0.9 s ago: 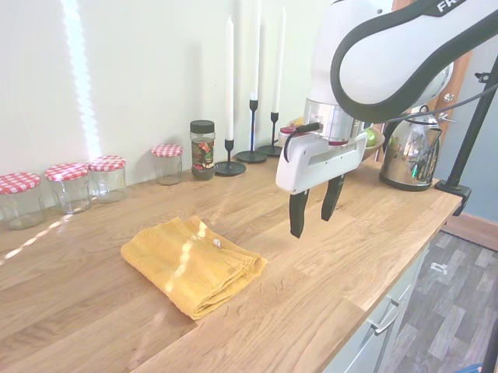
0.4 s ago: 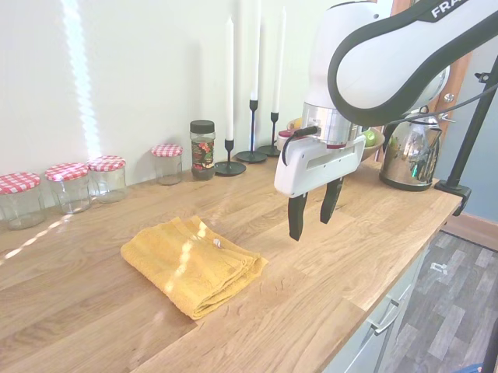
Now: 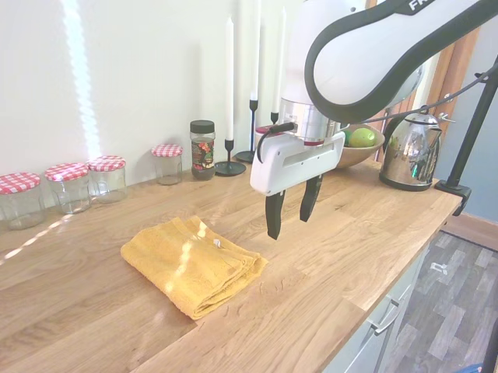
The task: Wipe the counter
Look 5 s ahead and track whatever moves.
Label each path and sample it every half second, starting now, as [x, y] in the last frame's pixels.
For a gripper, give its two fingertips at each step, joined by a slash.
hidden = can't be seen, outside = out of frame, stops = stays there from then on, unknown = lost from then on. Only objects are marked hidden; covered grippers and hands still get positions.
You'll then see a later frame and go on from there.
yellow towel: [193, 264] [193, 264] [193, 264] [193, 264] [193, 264] [196, 261] [200, 256] [208, 250] [218, 243] [237, 233] [268, 218]
robot gripper: [275, 238]/[304, 221] [227, 249]/[263, 229] [202, 258]/[239, 235] [203, 267]/[239, 242] [203, 275]/[239, 249] [208, 275]/[236, 252] [214, 270]/[230, 252] [223, 263]/[234, 248] [234, 255]/[243, 242] [252, 244]/[261, 232] [283, 228]/[292, 216]

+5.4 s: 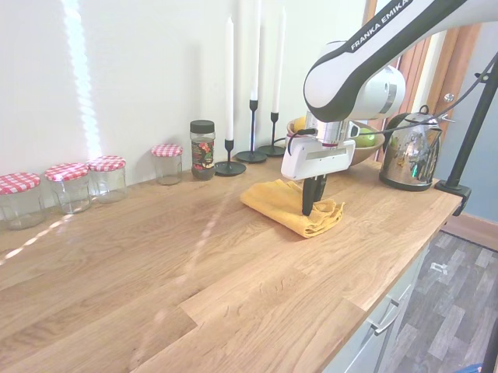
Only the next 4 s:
yellow towel: [293, 207] [290, 208] [286, 211] [258, 224] [222, 243] [185, 264] [175, 271] [171, 274] [169, 277]
robot gripper: [307, 215]/[316, 204] [303, 217]/[313, 205] [298, 220]/[308, 208] [272, 234]/[281, 221] [239, 253]/[247, 239] [202, 274]/[210, 259] [191, 281]/[201, 263] [187, 285]/[200, 262] [178, 290]/[207, 260]

